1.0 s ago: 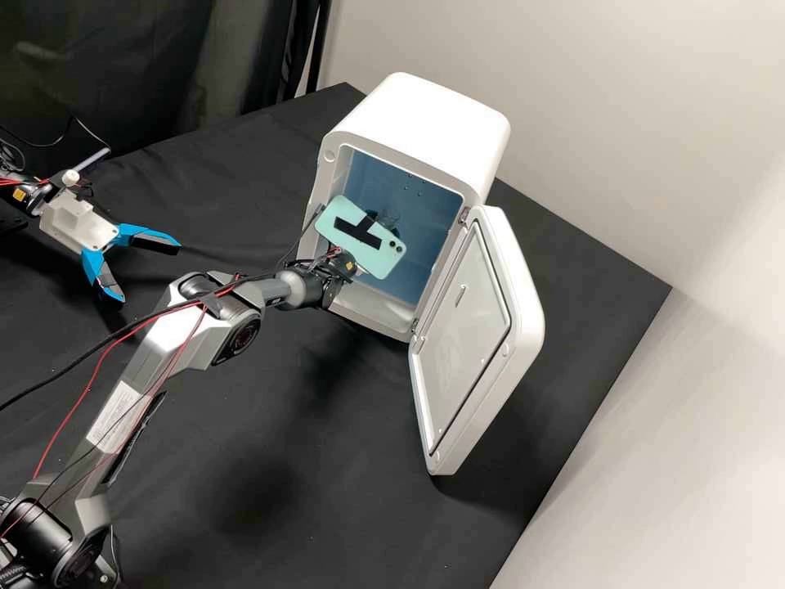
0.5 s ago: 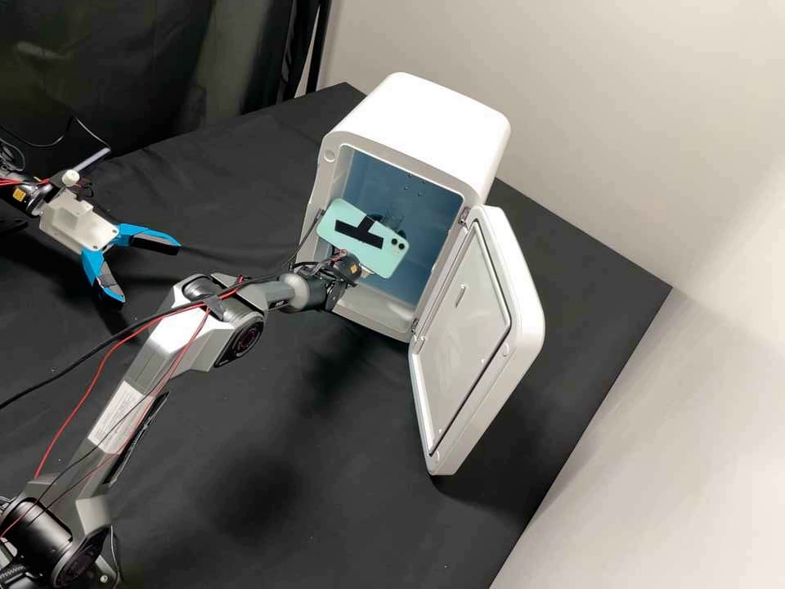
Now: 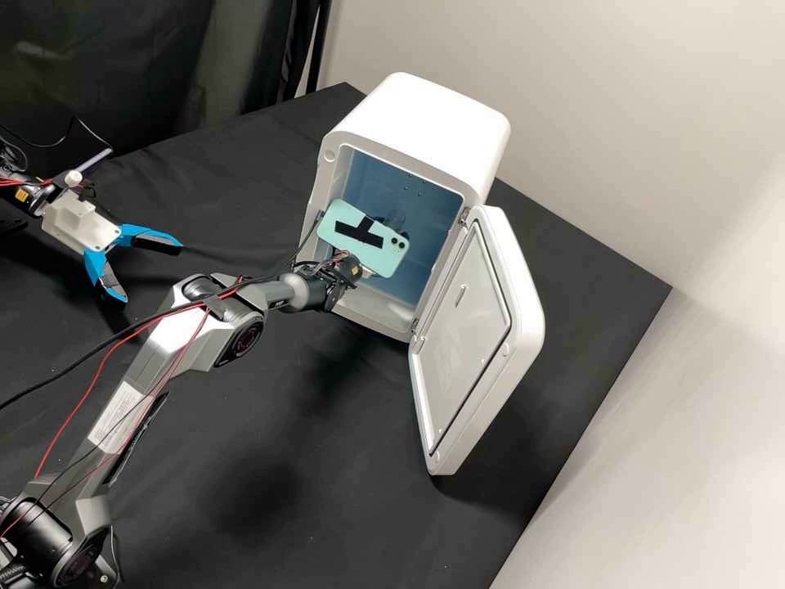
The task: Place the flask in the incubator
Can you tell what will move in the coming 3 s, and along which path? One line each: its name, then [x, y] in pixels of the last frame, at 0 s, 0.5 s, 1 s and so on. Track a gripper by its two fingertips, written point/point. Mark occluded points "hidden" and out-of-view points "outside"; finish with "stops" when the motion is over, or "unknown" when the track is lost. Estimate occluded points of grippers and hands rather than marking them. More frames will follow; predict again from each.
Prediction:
robot's left gripper: [121, 294]/[173, 244] [121, 295]/[173, 245] [122, 293]/[173, 244] [122, 293]/[173, 244] [137, 266]/[179, 217] [132, 267]/[179, 219] [129, 271]/[178, 223]
robot's right gripper: [402, 254] [404, 259] [403, 266] [397, 270] [393, 274] [388, 283] [385, 295]

